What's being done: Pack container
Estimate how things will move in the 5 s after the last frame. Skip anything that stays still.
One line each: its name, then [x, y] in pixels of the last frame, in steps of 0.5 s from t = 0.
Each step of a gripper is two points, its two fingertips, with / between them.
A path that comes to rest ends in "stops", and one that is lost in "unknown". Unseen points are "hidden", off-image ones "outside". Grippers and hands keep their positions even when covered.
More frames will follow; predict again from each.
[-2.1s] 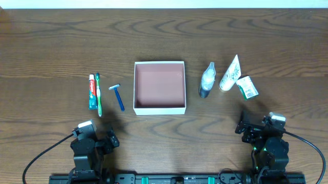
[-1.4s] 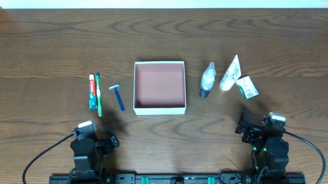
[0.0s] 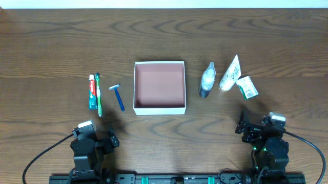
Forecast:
Colgate toothpaste tube: [92, 93] [92, 93] [92, 93] [92, 93] [92, 93] [92, 93] [92, 93] [91, 94] [91, 98] [113, 79] [148, 86]
left gripper: [96, 130]/[111, 127] [88, 114]/[104, 111] [78, 92]/[95, 89] [69, 60]/[85, 58] [85, 78]/[97, 77] [85, 80]/[95, 80] [86, 85]/[96, 84] [85, 87]/[91, 85] [87, 90]/[93, 89] [110, 72]/[116, 71] [147, 79]/[153, 80]

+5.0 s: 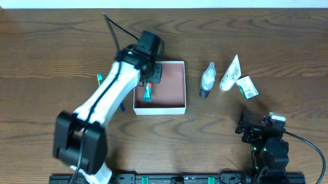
Colgate toothpaste tube: [149, 85] [144, 89] stops
green and white toothbrush: [104, 94] [104, 94] [104, 94] [104, 94] [103, 94] [101, 95] [104, 89] [122, 79] [146, 78] [147, 86] [150, 89]
left gripper: [147, 78]/[153, 79] [143, 83]/[149, 84] [140, 84]/[147, 84] [121, 74]/[132, 74] [104, 78]/[113, 77] [100, 86]/[106, 86] [101, 83]/[106, 83] [120, 75]/[125, 75] [145, 75]/[150, 76] [145, 84]/[150, 85] [145, 89]/[151, 90]

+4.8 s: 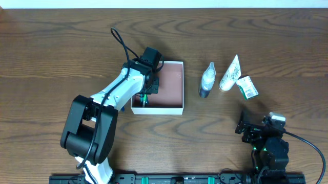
green and white toothbrush: [147, 89] [154, 89] stops
blue disposable razor: [118, 96] [118, 96] [118, 96] [118, 96] [118, 96] [117, 99] [120, 81] [145, 79] [152, 85] stops
left gripper: [145, 89]/[150, 90] [145, 88]/[154, 89] [136, 75]/[147, 76] [105, 82]/[116, 80] [110, 91]/[121, 88] [112, 95]/[118, 93] [116, 79]/[121, 78] [143, 78]/[148, 78] [150, 82]/[155, 83] [149, 85]/[156, 87] [118, 77]/[128, 76]

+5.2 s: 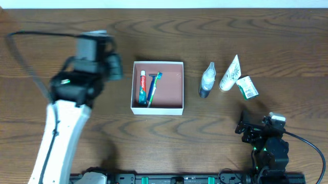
green and white soap packet: [248, 87] [248, 87] [248, 87] [248, 87] [248, 87] [248, 87] [248, 87] [250, 87] [254, 87] [256, 88] [259, 91]
left gripper: [106, 73]/[117, 72] [77, 66]/[90, 64] stops
right gripper: [243, 113]/[266, 118] [243, 113]/[266, 118] [241, 105]/[265, 110] [249, 95]/[275, 101] [247, 92]/[272, 96] [244, 91]/[266, 92] [240, 91]/[260, 89] [244, 90]/[260, 88] [248, 89]/[263, 89] [248, 89]/[263, 90] [252, 89]/[267, 91]

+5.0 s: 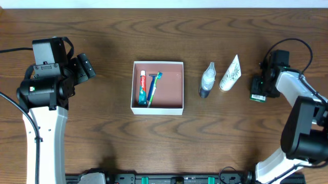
green and white soap packet: [259, 91] [253, 65] [186, 54] [156, 69] [151, 79] [148, 88] [149, 89] [150, 90] stops
white lotion tube: [231, 75] [231, 75] [231, 75] [231, 75] [231, 75] [231, 75] [231, 75] [231, 75] [227, 75] [206, 74] [186, 73]
right gripper: [252, 89]/[267, 91] [244, 71]/[262, 73] [178, 61]/[195, 58] [150, 71]/[164, 69] [143, 77]/[159, 77] [145, 81]/[161, 83] [176, 78]/[190, 79] [207, 75]/[219, 75] [228, 72]/[239, 72] [207, 70]/[217, 72] [187, 68]/[196, 71]

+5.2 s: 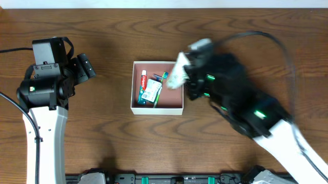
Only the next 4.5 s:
right gripper: [178, 67]/[188, 71] [174, 69]/[185, 70] [170, 70]/[182, 70] [185, 70]/[198, 69] [218, 70]/[231, 70] [211, 72]/[225, 72] [205, 75]/[218, 75] [202, 78]/[214, 78] [202, 77]/[213, 78] [207, 75]/[218, 75]

